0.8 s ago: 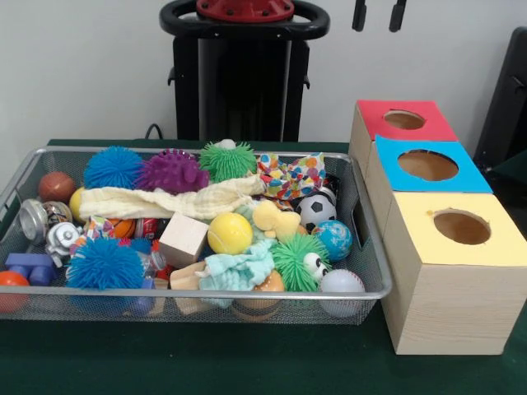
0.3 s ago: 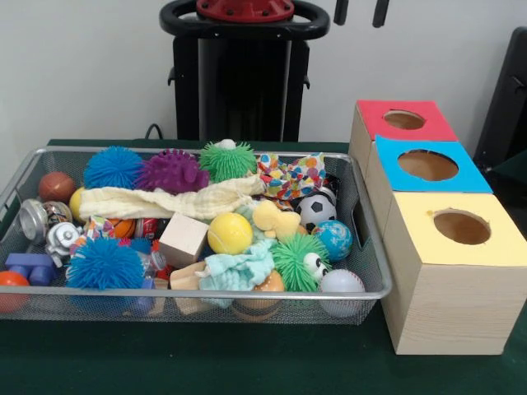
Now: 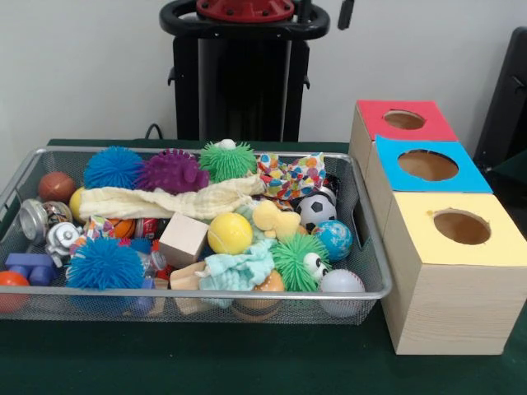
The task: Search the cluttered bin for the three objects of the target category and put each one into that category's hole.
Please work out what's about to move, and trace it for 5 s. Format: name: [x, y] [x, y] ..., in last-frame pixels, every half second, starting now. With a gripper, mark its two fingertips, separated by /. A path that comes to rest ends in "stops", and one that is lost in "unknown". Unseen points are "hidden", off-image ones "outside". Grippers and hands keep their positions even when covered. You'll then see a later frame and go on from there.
gripper: [333, 28]/[304, 25] [256, 23]/[224, 18] outside outside outside outside outside outside outside outside outside

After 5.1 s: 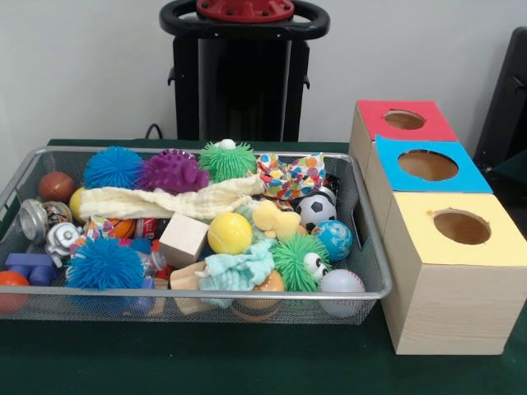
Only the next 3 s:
gripper: outside outside outside outside outside [169, 20]/[135, 22] [191, 37]/[159, 38]

